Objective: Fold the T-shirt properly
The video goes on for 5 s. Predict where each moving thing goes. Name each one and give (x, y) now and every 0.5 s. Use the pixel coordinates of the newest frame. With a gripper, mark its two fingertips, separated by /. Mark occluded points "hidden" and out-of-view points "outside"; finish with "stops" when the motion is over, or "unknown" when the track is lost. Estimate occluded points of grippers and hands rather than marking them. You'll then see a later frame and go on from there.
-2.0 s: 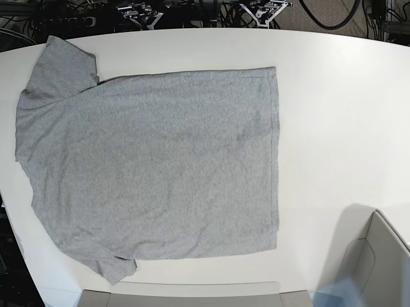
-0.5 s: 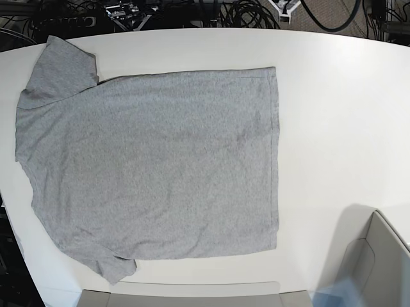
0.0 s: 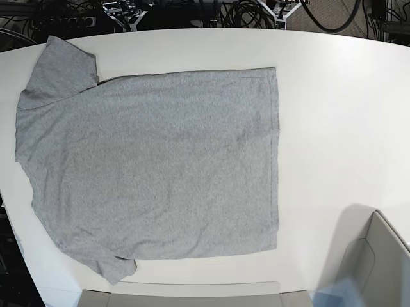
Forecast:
robot's left gripper: (275, 5)/(275, 5) (264, 0)/(264, 0) (267, 3)/(267, 3) outside outside (307, 14)/(306, 14) (312, 37)/(312, 36) (281, 79)/(280, 79) (260, 85)/(259, 85) (259, 81)/(259, 81) (259, 77)/(259, 77)
robot's right gripper: (134, 15)/(134, 15) (132, 19)/(132, 19) outside outside outside (85, 35)/(85, 35) (65, 87)/(65, 87) (56, 98)/(56, 98) (71, 90)/(57, 92) (47, 75)/(37, 74) (43, 67)/(34, 64)

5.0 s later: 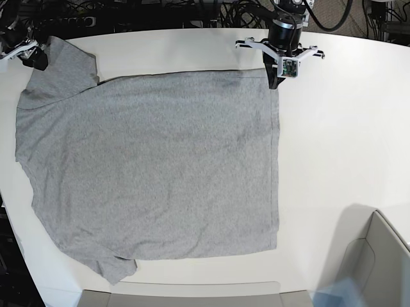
grey T-shirt: (147, 162) (147, 162) (147, 162) (147, 163) (147, 162) (146, 161) (146, 158) (146, 153) (148, 167) (149, 172) (151, 177)
robot's left gripper: (259, 77)/(259, 77) (259, 80)/(259, 80) (281, 85)/(271, 87) (269, 81)/(260, 83) (248, 77)/(244, 77) (247, 80)/(246, 80) (271, 70)/(270, 70) (268, 83)/(267, 83) (269, 111)/(268, 111) (272, 135)/(271, 135) (274, 165)/(273, 165)
robot's right gripper: (43, 67)/(34, 64) (52, 77)/(43, 74) (63, 76)/(53, 73) (63, 75)/(53, 73) (66, 77)/(56, 75) (66, 72)/(65, 72) (34, 60)/(33, 60) (21, 82)/(20, 82) (32, 114)/(30, 114) (48, 141)/(46, 141) (55, 163)/(53, 164)

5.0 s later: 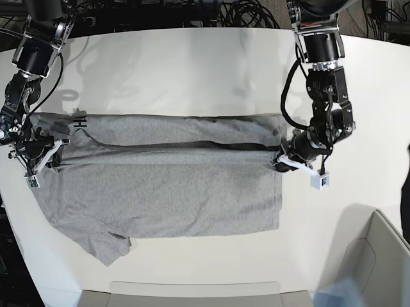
grey T-shirt: (151, 177) (150, 178) (150, 178) (151, 178) (157, 170) (166, 154) (170, 144) (175, 135) (176, 128) (173, 121) (173, 121)
robot's left gripper: (274, 165)/(273, 165) (281, 169)/(275, 171) (256, 149)/(255, 149) (250, 144)/(250, 144) (273, 115)/(273, 115) (300, 73)/(299, 73) (319, 77)/(319, 77) (296, 129)/(296, 129) (293, 125)/(293, 125) (293, 130)/(293, 130) (292, 129)/(292, 129)
robot's right gripper: (55, 163)/(53, 164) (51, 178)/(43, 179) (42, 149)/(41, 149) (44, 140)/(44, 140) (42, 123)/(42, 123) (53, 89)/(53, 89) (28, 116)/(27, 116) (53, 170)/(53, 170) (62, 141)/(62, 141) (55, 151)/(49, 154) (69, 179)/(61, 180)

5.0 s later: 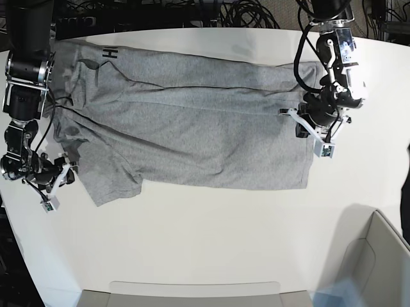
robot's left gripper: (292, 129)/(292, 129) (292, 130)/(292, 130) (292, 137)/(292, 137) (299, 159)/(292, 158) (294, 178)/(287, 177) (285, 174)/(284, 174) (299, 185)/(299, 185) (300, 169)/(300, 169) (300, 170)/(300, 169) (301, 178)/(301, 178) (300, 178)/(300, 178)
robot's right gripper: (69, 179)/(61, 180) (87, 178)/(79, 179) (70, 175)/(62, 175) (99, 183)/(91, 183) (95, 181)/(87, 181) (99, 180)/(99, 180) (96, 193)/(95, 193) (81, 183)/(81, 183) (90, 188)/(82, 190) (115, 183)/(107, 185) (110, 184)/(110, 185)

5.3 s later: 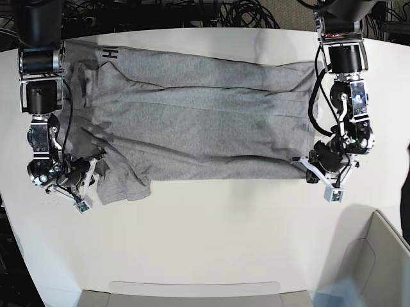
robot's right gripper: (91, 181)/(90, 181) (77, 188)/(77, 188) (96, 185)/(89, 188) (110, 182)/(103, 185) (116, 183)/(116, 183) (95, 189)/(95, 189) (101, 193)/(91, 197) (114, 185)/(105, 186) (134, 184)/(124, 186) (116, 188)/(116, 188) (95, 197)/(95, 197)

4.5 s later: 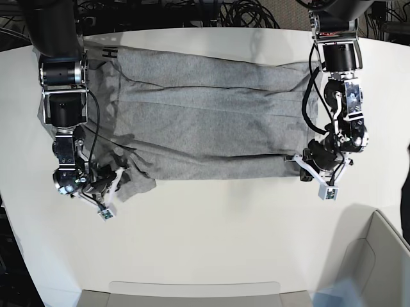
grey T-shirt: (174, 116) (174, 117) (177, 116) (177, 108) (176, 105) stops
robot's left gripper: (293, 175)/(293, 175) (293, 174)/(293, 174) (292, 166)/(292, 166) (295, 157)/(295, 157) (308, 136)/(307, 136) (307, 136)/(306, 136) (307, 136)/(306, 136) (307, 136)/(306, 136) (307, 136)/(306, 136) (307, 140)/(306, 140) (306, 140)/(306, 140)
robot's right gripper: (116, 188)/(116, 188) (95, 197)/(95, 197) (88, 169)/(87, 170) (73, 130)/(73, 131) (55, 107)/(55, 107) (81, 124)/(72, 128) (80, 128)/(71, 131) (93, 118)/(85, 122) (94, 132)/(85, 135) (85, 116)/(77, 119) (98, 119)/(90, 122)

